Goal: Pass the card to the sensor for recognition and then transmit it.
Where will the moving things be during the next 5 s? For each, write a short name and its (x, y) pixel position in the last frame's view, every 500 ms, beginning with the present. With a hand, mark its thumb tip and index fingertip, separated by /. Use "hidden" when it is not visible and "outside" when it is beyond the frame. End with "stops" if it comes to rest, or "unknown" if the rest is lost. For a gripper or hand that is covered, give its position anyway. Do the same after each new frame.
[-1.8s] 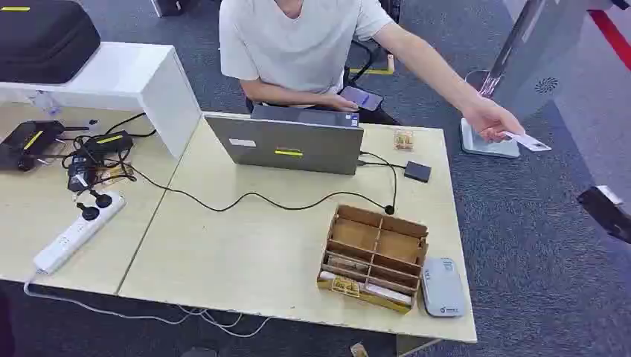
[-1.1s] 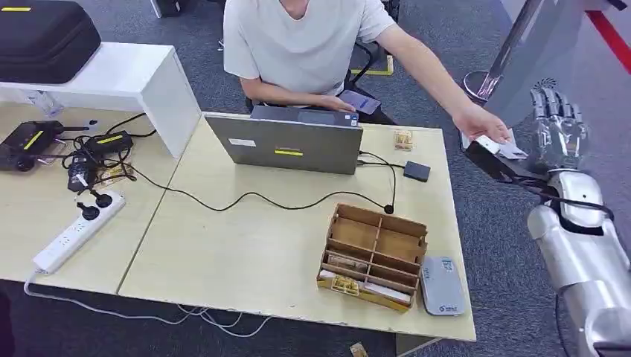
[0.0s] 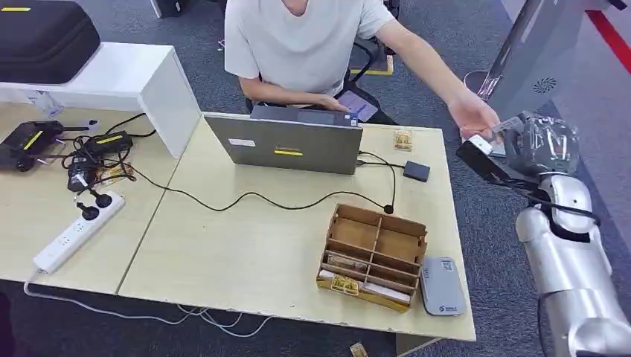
white ID card: (503, 131) (504, 149) (501, 209) (478, 242) (451, 252) (434, 258) (434, 262) (450, 262) (461, 267) (469, 235) (481, 174)
yellow card: (345, 285) (345, 285) (345, 285) (345, 285) (345, 285) (337, 284) (332, 283) stops
wooden desk organizer: (373, 257) (373, 257) (373, 257) (373, 257) (373, 257) (365, 256) (360, 254) stops
robot hand: (500, 134)/(509, 122) (496, 154)/(509, 146) (502, 214)/(514, 206) (479, 246)/(491, 237) (450, 255)/(458, 245) (435, 262)/(442, 252) (436, 266)/(442, 257) (453, 267)/(459, 258) (464, 273)/(471, 263) (473, 242)/(480, 232) (486, 183)/(494, 172)
human hand on the left: (347, 108)/(350, 113) (346, 96)/(350, 111) stops
human hand on the right: (498, 127)/(488, 136) (385, 107)/(391, 118) outside outside outside outside outside outside (377, 91)/(381, 103) (398, 89)/(398, 101) (434, 85)/(427, 99)

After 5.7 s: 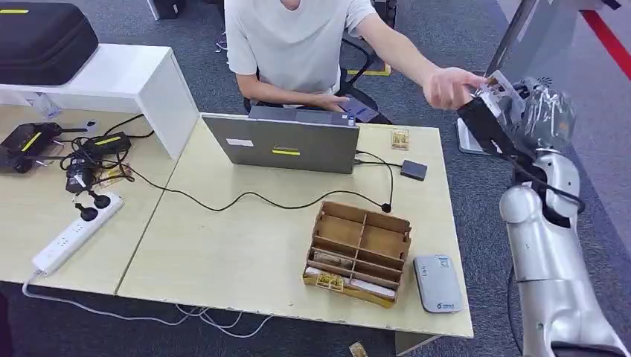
white ID card: (498, 90) (458, 94) (405, 109) (382, 121) (370, 136) stops
robot hand: (506, 102)/(515, 89) (491, 97)/(507, 78) (474, 108)/(506, 69) (432, 201)/(471, 134) (409, 276)/(444, 202) (381, 303)/(400, 230) (359, 308)/(377, 238) (344, 313)/(361, 243) (334, 317)/(349, 246) (323, 322)/(337, 250) (320, 321)/(333, 249)
human hand on the left: (349, 99)/(346, 112) (351, 97)/(348, 111) (350, 88)/(349, 106) (331, 39)/(336, 54) (309, 1)/(310, 7) (293, 0)/(297, 3) (290, 0)/(294, 2) (291, 2)/(299, 3) (296, 6)/(310, 4) (300, 9)/(321, 6) (305, 15)/(326, 12)
human hand on the right: (485, 81)/(467, 97) (449, 87)/(433, 100) (400, 102)/(403, 119) (375, 110)/(385, 130) (362, 123)/(377, 139) (356, 110)/(366, 132) stops

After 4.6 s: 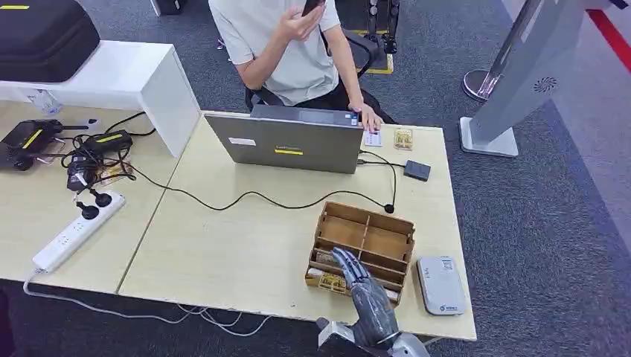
yellow card: (332, 283) (332, 283) (332, 283) (332, 283) (332, 283) (332, 283) (332, 283) (335, 277) (336, 276) (375, 201) (446, 83)
robot hand: (320, 322)/(334, 251) (320, 320)/(333, 249) (327, 310)/(341, 244) (328, 307)/(343, 242) (328, 307)/(343, 242) (329, 305)/(341, 243) (329, 298)/(339, 246) (337, 281)/(336, 271) (338, 280)/(337, 270) (376, 206)/(377, 194) (449, 89)/(453, 72)
human hand on the left: (301, 10)/(323, 6) (306, 16)/(327, 14) (305, 20)/(327, 17) (304, 19)/(326, 17) (303, 20)/(326, 18) (303, 21)/(326, 18) (303, 22)/(325, 19) (306, 25)/(326, 21) (308, 25)/(328, 23) (318, 45)/(326, 53) (330, 90)/(328, 97)
human hand on the right: (359, 113)/(367, 130) (359, 113)/(367, 129) (358, 113)/(367, 130) (358, 113)/(366, 130) (357, 113)/(366, 130) (357, 114)/(366, 130) (356, 114)/(365, 130) (356, 115)/(365, 131) (356, 115)/(365, 131) (371, 107)/(370, 124) (409, 84)/(380, 110)

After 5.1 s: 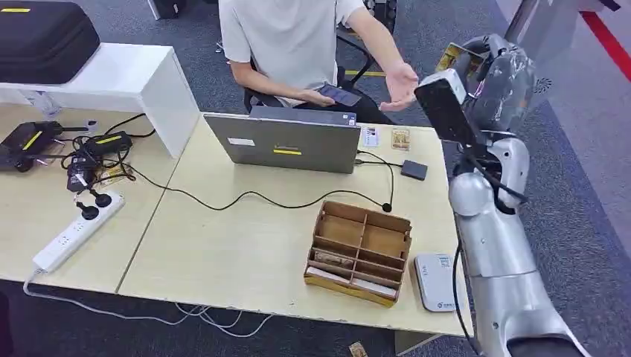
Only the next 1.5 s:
yellow card: (460, 59) (459, 67) (414, 111) (403, 135)
robot hand: (463, 65)/(468, 47) (465, 72)/(480, 36) (472, 86)/(512, 29) (512, 97)/(590, 44)
human hand on the right: (416, 79)/(383, 107) (442, 54)/(431, 86) (410, 99)/(418, 120) (397, 121)/(411, 138)

